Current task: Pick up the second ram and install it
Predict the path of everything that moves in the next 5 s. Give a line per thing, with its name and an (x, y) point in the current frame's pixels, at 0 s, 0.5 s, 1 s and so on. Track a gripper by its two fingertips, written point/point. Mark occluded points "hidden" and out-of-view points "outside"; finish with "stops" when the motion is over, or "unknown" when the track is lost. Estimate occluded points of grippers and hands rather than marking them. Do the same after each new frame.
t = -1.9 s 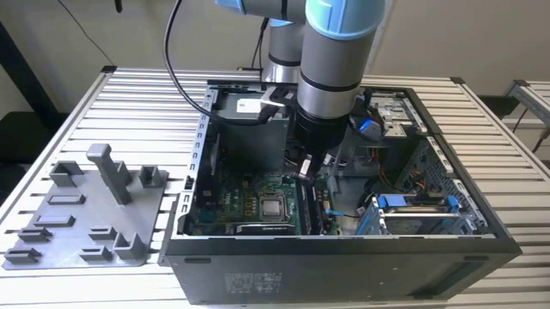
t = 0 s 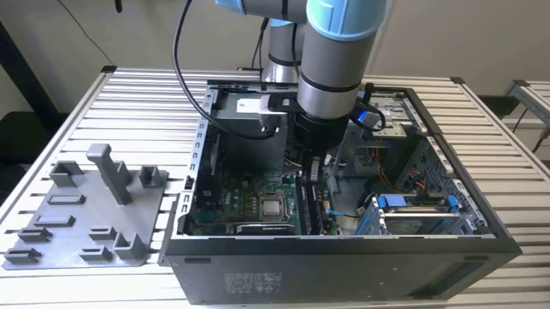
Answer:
gripper: (307, 183)/(307, 183) (307, 182)/(307, 183) (307, 182)/(307, 183) (307, 184)/(307, 184) (306, 186)/(306, 186) (307, 188)/(307, 188) (307, 190)/(307, 190) (307, 192)/(307, 193) (306, 195)/(306, 195) stops

